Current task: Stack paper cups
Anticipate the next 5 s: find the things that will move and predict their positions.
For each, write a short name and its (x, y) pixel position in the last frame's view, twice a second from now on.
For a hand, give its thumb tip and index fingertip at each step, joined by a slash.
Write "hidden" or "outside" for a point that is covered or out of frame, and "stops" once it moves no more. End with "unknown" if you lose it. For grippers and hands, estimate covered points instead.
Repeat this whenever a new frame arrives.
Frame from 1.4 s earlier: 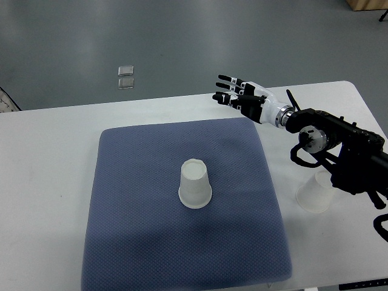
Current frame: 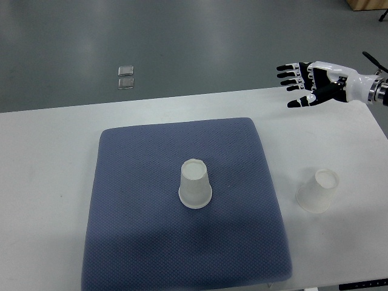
white paper cup: (317, 191) (317, 191) (317, 191) (317, 191) (317, 191) (315, 191) (312, 190) (309, 189) (296, 138) (249, 133) (204, 139)
black and white robot hand: (288, 105)/(277, 69) (313, 163)/(284, 125) (330, 184)/(295, 148) (332, 197)/(297, 162) (336, 200)/(303, 167) (332, 198)/(303, 170) (327, 197)/(300, 173) (322, 194)/(298, 176) (309, 144)/(287, 123) (263, 137)/(238, 118) (219, 142)/(191, 125)

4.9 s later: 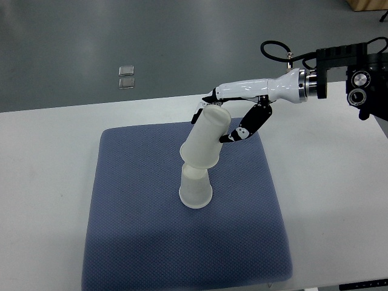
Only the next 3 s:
white paper cup: (205, 137) (202, 146) (197, 156) (189, 170) (195, 181) stops
black and white robot hand: (220, 140)/(192, 122) (216, 149)/(188, 133) (211, 159)/(183, 144) (206, 171)/(173, 152) (212, 155)/(176, 127) (218, 102)/(205, 67) (232, 84)/(237, 67)

